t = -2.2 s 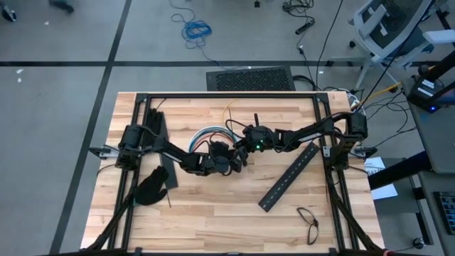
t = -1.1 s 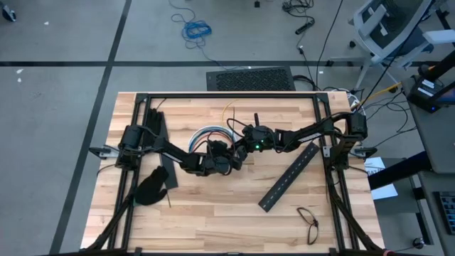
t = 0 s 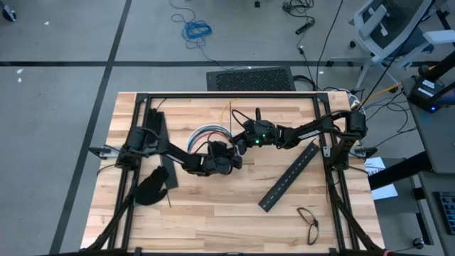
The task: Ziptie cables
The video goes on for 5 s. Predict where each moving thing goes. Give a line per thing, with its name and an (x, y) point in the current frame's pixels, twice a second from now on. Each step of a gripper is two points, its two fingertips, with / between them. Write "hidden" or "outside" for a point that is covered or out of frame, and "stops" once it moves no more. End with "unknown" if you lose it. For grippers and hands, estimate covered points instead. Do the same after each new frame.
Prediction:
multicolored cable bundle: (214, 134) (215, 136) (217, 139) (219, 142) (223, 144) (223, 144) (223, 144) (223, 144) (222, 144) (219, 138) (227, 126)
black zip tie: (230, 122) (228, 126) (232, 136) (236, 141) (240, 147) (241, 158) (241, 158) (241, 158) (240, 158) (234, 154) (234, 143)
robot's left gripper: (236, 152)/(236, 152) (241, 156)/(242, 156) (243, 158)/(243, 158) (248, 162)/(251, 164) (258, 171)/(262, 176) (214, 125)/(221, 134) (182, 101)/(188, 113) (176, 96)/(183, 108) (179, 98)/(185, 110) (169, 93)/(175, 105) (164, 92)/(171, 104)
robot's right gripper: (229, 137)/(229, 137) (230, 138)/(230, 138) (228, 141)/(231, 138) (226, 143)/(229, 137) (228, 121)/(230, 112) (242, 109)/(247, 96) (257, 161)/(268, 153) (252, 178)/(266, 174) (256, 173)/(259, 171) (240, 142)/(241, 142) (289, 90)/(290, 90)

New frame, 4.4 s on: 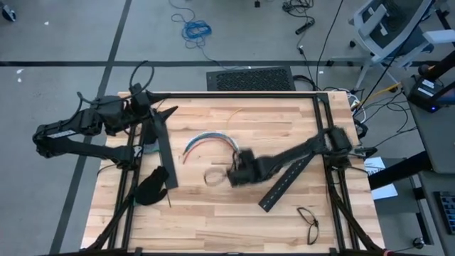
multicolored cable bundle: (217, 141) (225, 129) (234, 117) (221, 122) (173, 105) (185, 119) (188, 126) (171, 100) (206, 126) (215, 126) (215, 126)
black zip tie: (234, 156) (234, 145) (233, 135) (211, 133) (187, 117) (200, 116) (201, 117) (193, 112) (225, 128) (232, 132) (232, 132)
robot's left gripper: (172, 94)/(178, 106) (164, 92)/(170, 104) (163, 92)/(170, 104) (153, 91)/(160, 104) (151, 88)/(157, 101) (150, 86)/(156, 98) (149, 85)/(156, 97) (147, 83)/(154, 94) stops
robot's right gripper: (241, 161)/(242, 161) (287, 96)/(288, 96) (260, 118)/(260, 117) (203, 144)/(204, 144) (168, 109)/(169, 109) (222, 118)/(222, 118) (206, 118)/(207, 118) (194, 112)/(195, 112) (243, 133)/(243, 133) (246, 127)/(253, 123) (269, 131)/(275, 118)

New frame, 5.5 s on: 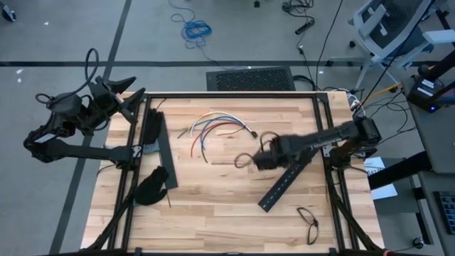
black slotted cable duct: (289, 177) (288, 177) (282, 174) (260, 162) (250, 156) (250, 156) (250, 156) (250, 156) (250, 158) (249, 164) (247, 171)
robot's right gripper: (277, 161)/(290, 160) (277, 169)/(289, 174) (263, 168)/(274, 174) (237, 148)/(245, 156) (231, 140)/(241, 137) (272, 146)/(272, 133) (273, 166)/(270, 155) (266, 160)/(265, 148) (262, 169)/(264, 159) (246, 172)/(250, 166) (240, 173)/(243, 166)

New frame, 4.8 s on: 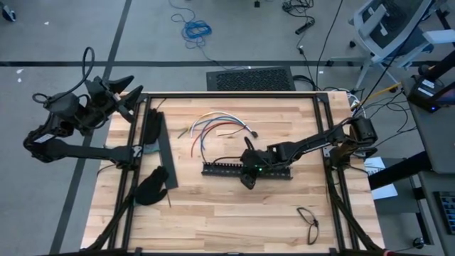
black slotted cable duct: (247, 171) (247, 171) (247, 171) (247, 171) (243, 169) (230, 170) (218, 169) (214, 169) stops
robot's left gripper: (140, 78)/(149, 87) (140, 77)/(148, 87) (140, 77)/(149, 87) (140, 77)/(148, 87) (140, 77)/(148, 87) (140, 77)/(148, 87) (140, 77)/(148, 87) (140, 77)/(149, 87) (139, 77)/(149, 87) (145, 86)/(153, 94) (156, 141)/(166, 144)
robot's right gripper: (240, 177)/(244, 171) (253, 165)/(255, 158) (271, 170)/(272, 162) (265, 168)/(266, 161) (256, 165)/(256, 165) (248, 163)/(248, 163) (229, 164)/(229, 164) (227, 166)/(227, 164) (230, 168)/(230, 160) (235, 149)/(237, 138) (249, 94)/(255, 83)

